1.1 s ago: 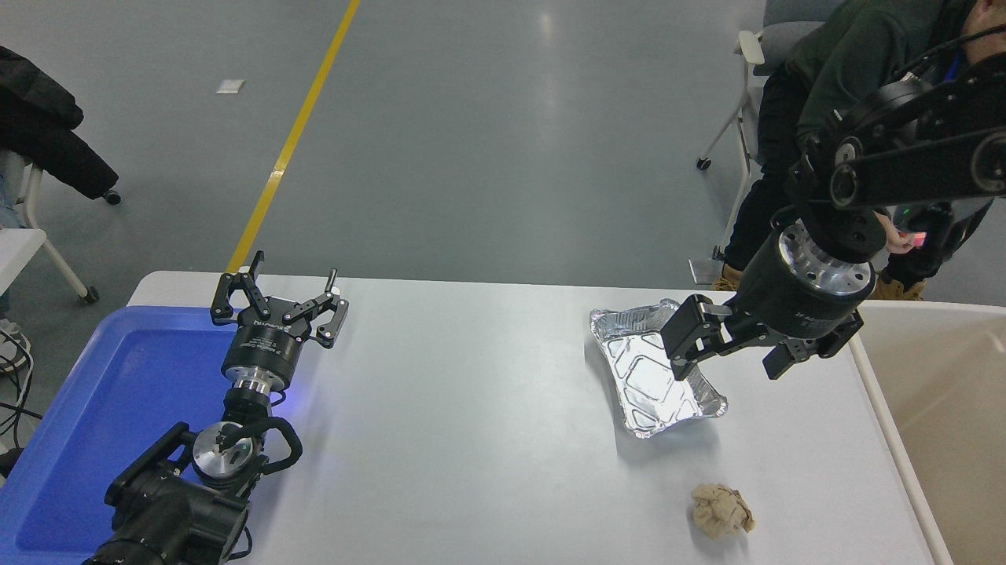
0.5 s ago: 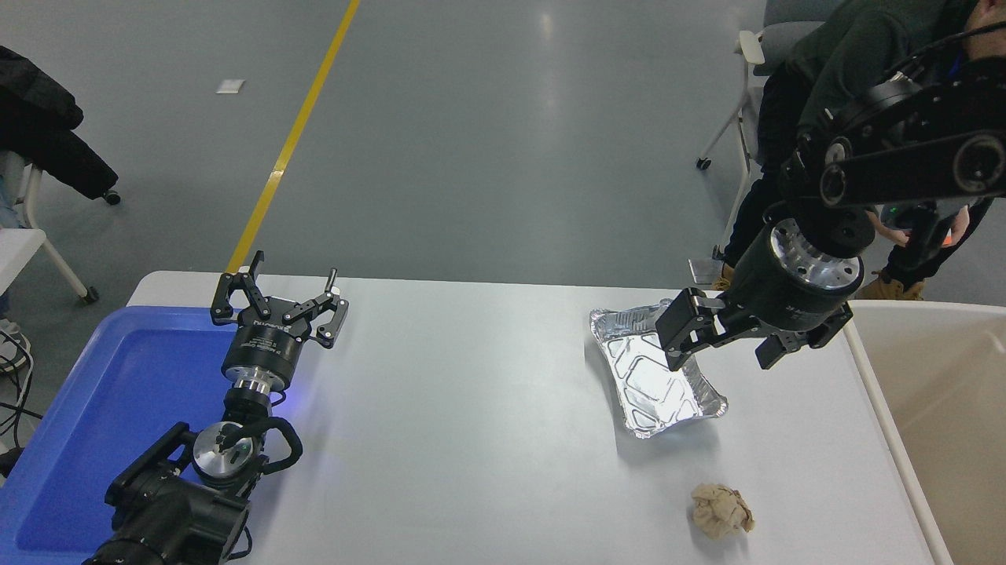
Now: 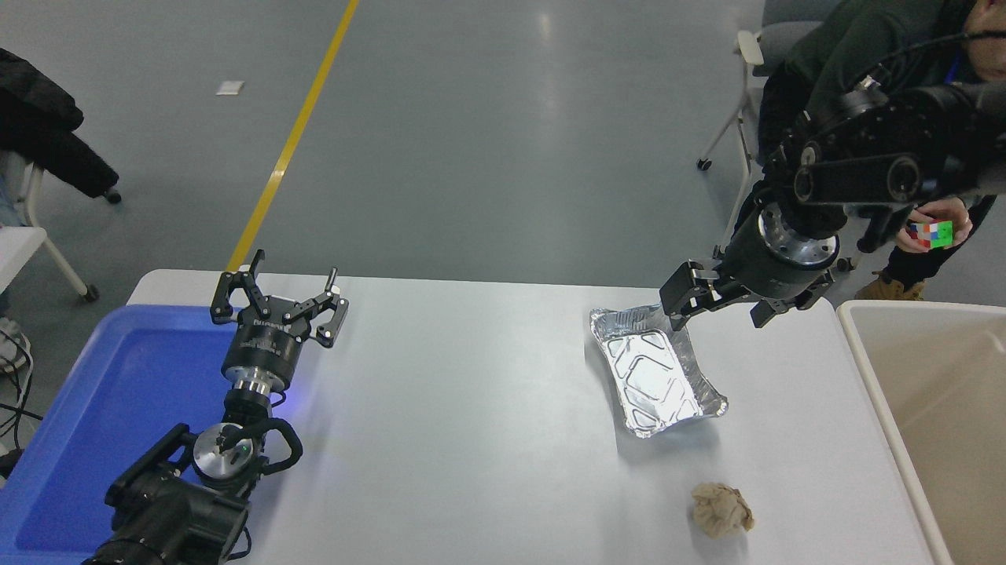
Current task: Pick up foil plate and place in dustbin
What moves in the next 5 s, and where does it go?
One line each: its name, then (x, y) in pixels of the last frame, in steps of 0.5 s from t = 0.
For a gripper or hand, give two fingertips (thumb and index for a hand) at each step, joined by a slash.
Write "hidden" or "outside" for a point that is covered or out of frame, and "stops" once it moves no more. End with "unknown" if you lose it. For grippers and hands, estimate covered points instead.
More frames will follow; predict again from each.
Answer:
aluminium foil tray: (654, 370) (654, 370) (654, 370) (654, 370) (654, 370) (665, 364) (658, 348) (663, 325) (739, 256) (865, 178) (981, 141)
left hand: (927, 218)/(927, 246) outside (927, 213)/(933, 240) (927, 213)/(936, 237) (931, 210)/(938, 239) (924, 212)/(932, 237) (924, 219)/(927, 246) (929, 227)/(930, 247) (923, 239)/(927, 248) outside (941, 215)/(938, 233)
right hand: (931, 212)/(949, 242) outside (938, 209)/(946, 239) (944, 209)/(945, 242) (942, 212)/(946, 243) (938, 209)/(942, 240) (938, 217)/(946, 246) (938, 218)/(951, 250) outside (959, 228)/(952, 244) (953, 221)/(954, 246)
robot's right gripper: (683, 325)/(758, 321) (674, 311)/(737, 302) (669, 333)/(725, 321) (673, 358)/(725, 347) (694, 365)/(715, 361) (707, 362)/(707, 362) (702, 350)/(702, 350) (707, 335)/(707, 335) (790, 253)/(790, 253) (930, 194)/(930, 194) outside

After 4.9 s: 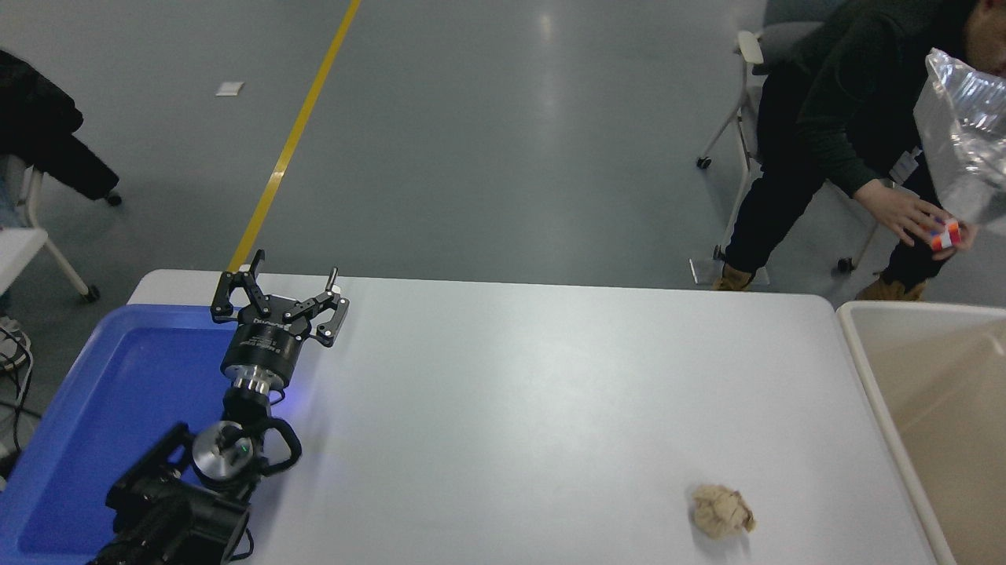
aluminium foil tray: (981, 141) hidden hidden (997, 374) (975, 390) hidden hidden hidden hidden hidden hidden
Rubik's cube: (945, 234) (935, 226) (937, 224) (929, 233) (934, 230) (936, 232) (941, 228) (940, 224) (923, 235) (934, 232) hidden
left hand: (943, 215)/(938, 234) (929, 212)/(934, 230) (928, 209)/(936, 229) (924, 220)/(931, 239) (929, 214)/(924, 240) (935, 213)/(934, 233) (930, 215)/(938, 236) (940, 206)/(937, 225) (914, 223)/(912, 254) (916, 231)/(923, 245) outside
right hand: (954, 223)/(956, 246) (947, 214)/(942, 241) (949, 212)/(936, 244) (934, 215)/(937, 242) (937, 214)/(941, 243) (942, 217)/(945, 245) (947, 212)/(948, 242) (945, 207)/(942, 238) (925, 217)/(937, 241) (943, 228)/(938, 243) outside
robot's right gripper: outside outside outside outside outside outside outside outside (851, 129)/(916, 161) (716, 252)/(790, 245) (689, 367)/(765, 359)

